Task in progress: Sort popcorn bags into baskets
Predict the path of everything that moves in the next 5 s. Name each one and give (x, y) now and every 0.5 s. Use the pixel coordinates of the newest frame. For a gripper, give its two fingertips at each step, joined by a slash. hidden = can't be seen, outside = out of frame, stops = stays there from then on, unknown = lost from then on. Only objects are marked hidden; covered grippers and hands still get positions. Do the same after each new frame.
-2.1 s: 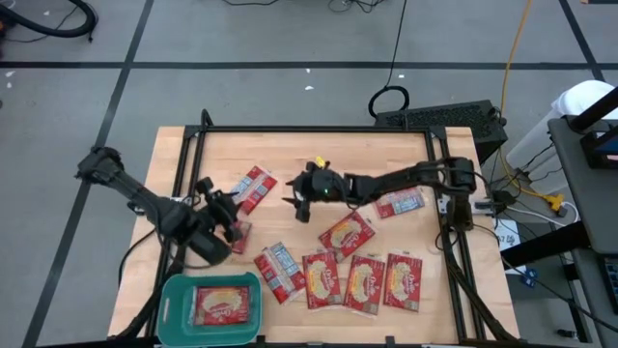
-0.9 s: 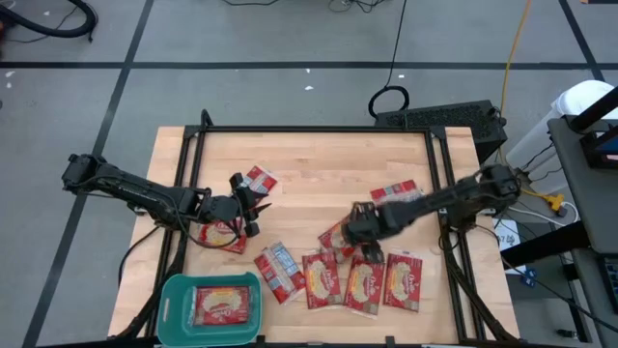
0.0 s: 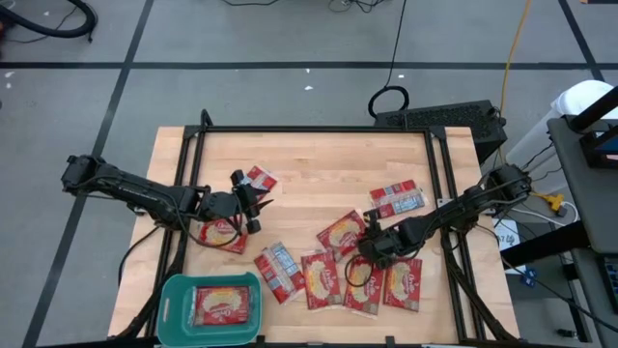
red popcorn bag: (345, 235) (329, 221) (315, 202) (310, 201) (305, 200) (283, 198) (280, 202) (277, 206) (275, 208) (272, 212) (267, 222)
robot's left gripper: (271, 191)/(273, 200) (278, 193)/(280, 202) (295, 205)/(295, 222) (296, 195)/(298, 206) (296, 201)/(296, 202) (273, 197)/(273, 199) (263, 202)/(263, 204) (267, 206)/(267, 208) (265, 202)/(266, 210) (270, 199)/(271, 214) (278, 214)/(279, 229)
robot's right gripper: (362, 236)/(362, 233) (347, 225)/(347, 225) (330, 206)/(330, 206) (320, 202)/(320, 202) (316, 202)/(316, 202) (312, 205)/(313, 195) (302, 209)/(304, 194) (291, 214)/(291, 204) (289, 210)/(290, 208) (290, 216)/(290, 215) (291, 228)/(292, 228)

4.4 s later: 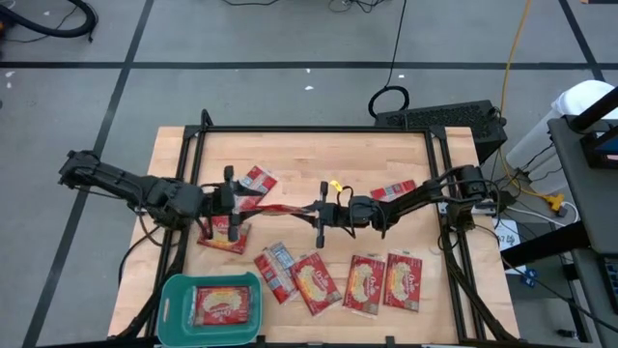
red popcorn bag: (273, 210) (268, 220) (263, 230) (256, 243) (241, 266) (226, 289) (221, 301) stops
robot's left gripper: (266, 195)/(267, 210) (281, 212)/(281, 229) (275, 229)/(275, 230) (243, 241)/(243, 242) (218, 283)/(218, 284) (212, 294)/(212, 296) (216, 294)/(216, 300) (231, 290)/(231, 298) (255, 246)/(255, 253) (272, 229)/(271, 237) (274, 225)/(274, 233)
robot's right gripper: (290, 213)/(290, 212) (291, 227)/(291, 226) (291, 229)/(291, 229) (291, 235)/(292, 227) (292, 237)/(292, 229) (292, 237)/(292, 229) (292, 237)/(292, 229) (293, 238)/(293, 230) (297, 229)/(298, 221) (325, 221)/(327, 214) (359, 229)/(363, 222)

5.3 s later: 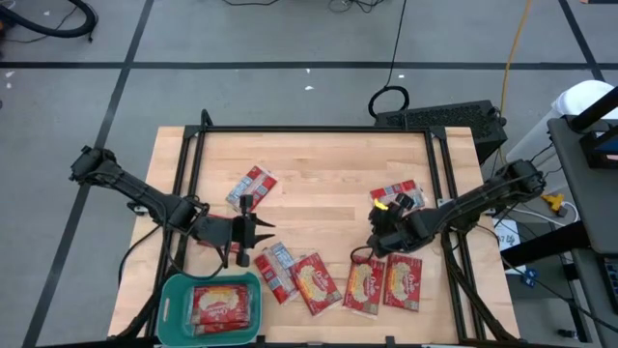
red popcorn bag: (398, 199) (398, 199) (398, 199) (395, 199) (382, 202) (356, 207) (343, 213) (336, 221) (328, 229) (322, 222) (312, 215)
robot's left gripper: (275, 227)/(275, 235) (278, 221)/(277, 228) (281, 219)/(280, 226) (281, 222)/(280, 229) (283, 221)/(282, 229) (292, 217)/(292, 225) (308, 207)/(308, 227) (319, 216)/(318, 231) (322, 218)/(320, 229) (318, 220)/(318, 221) (306, 210)/(306, 210)
robot's right gripper: (375, 217)/(381, 208) (378, 214)/(387, 201) (378, 215)/(386, 202) (380, 213)/(386, 205) (364, 218)/(364, 218) (346, 222)/(346, 222) (341, 229)/(341, 229) (335, 233)/(335, 233) (333, 234)/(333, 234) (334, 223)/(335, 222) (333, 223)/(338, 211)

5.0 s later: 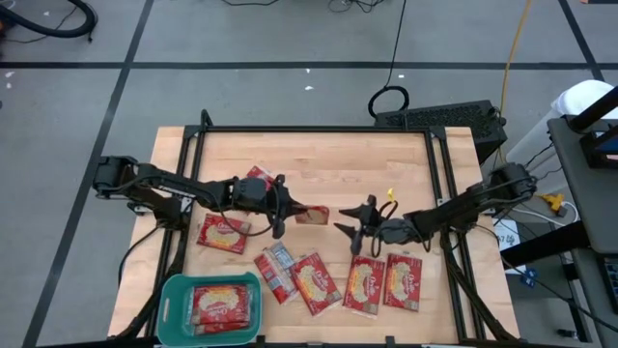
red popcorn bag: (312, 215) (313, 222) (314, 227) (315, 224) (314, 221) (312, 226) (310, 231) (307, 232) (296, 232) (274, 235) (246, 247)
robot's left gripper: (306, 210)/(306, 210) (307, 213)/(307, 214) (297, 214)/(296, 223) (279, 233)/(277, 243) (295, 235)/(293, 243) (298, 236)/(296, 238) (298, 240)/(297, 241) (300, 237)/(299, 238) (290, 233)/(290, 233) (273, 247)/(273, 247) (241, 245)/(241, 247)
robot's right gripper: (333, 223)/(338, 211) (313, 225)/(315, 218) (316, 232)/(316, 230) (317, 226)/(317, 225) (316, 226)/(316, 226) (313, 232)/(313, 232) (313, 239)/(312, 238) (309, 237)/(309, 237) (307, 224)/(306, 221) (307, 214)/(307, 205) (308, 220)/(307, 210)

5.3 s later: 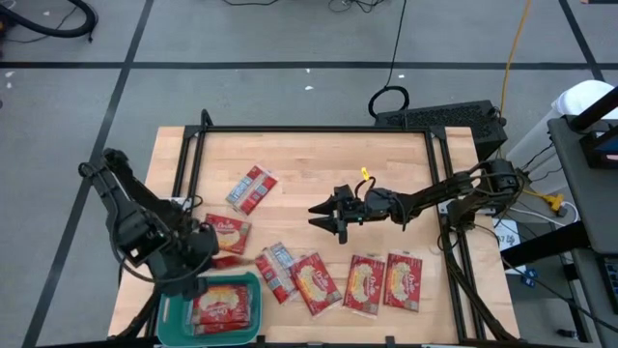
red popcorn bag: (222, 261) (215, 278) (208, 296) (211, 302) (217, 300) stops
robot's left gripper: (216, 264)/(217, 266) (204, 288)/(204, 290) (208, 290)/(208, 292) (210, 292)/(210, 294) (211, 290)/(212, 304) (241, 269)/(241, 280) (264, 229)/(264, 233) (252, 184)/(253, 187) stops
robot's right gripper: (308, 221)/(308, 211) (308, 221)/(308, 211) (308, 221)/(308, 211) (308, 221)/(308, 211) (308, 221)/(308, 211) (308, 226)/(308, 215) (308, 219)/(310, 207) (295, 199)/(299, 188) (272, 183)/(276, 172) (263, 187)/(266, 178) (274, 194)/(277, 184)

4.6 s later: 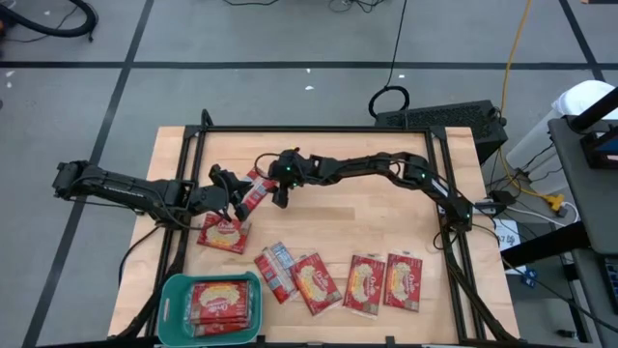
red popcorn bag with blue label: (251, 190) (257, 190) (259, 190) (261, 191) (265, 195) (271, 200) (276, 206) (277, 207) (278, 207) (277, 205) (271, 202)
robot's left gripper: (252, 183)/(253, 185) (253, 186)/(254, 188) (250, 185)/(252, 187) (245, 186)/(247, 188) (247, 186)/(248, 188) (251, 189)/(252, 191) (257, 195)/(258, 198) (260, 196)/(262, 198) (261, 195)/(262, 198) (271, 193)/(272, 197) (273, 198)/(277, 215)
robot's right gripper: (265, 188)/(268, 179) (278, 197)/(282, 188) (288, 211)/(292, 201) (280, 198)/(283, 187) (289, 210)/(292, 199) (302, 210)/(299, 199) (300, 208)/(295, 200) (301, 215)/(297, 210) (299, 215)/(299, 215) (294, 210)/(294, 210) (286, 202)/(286, 202)

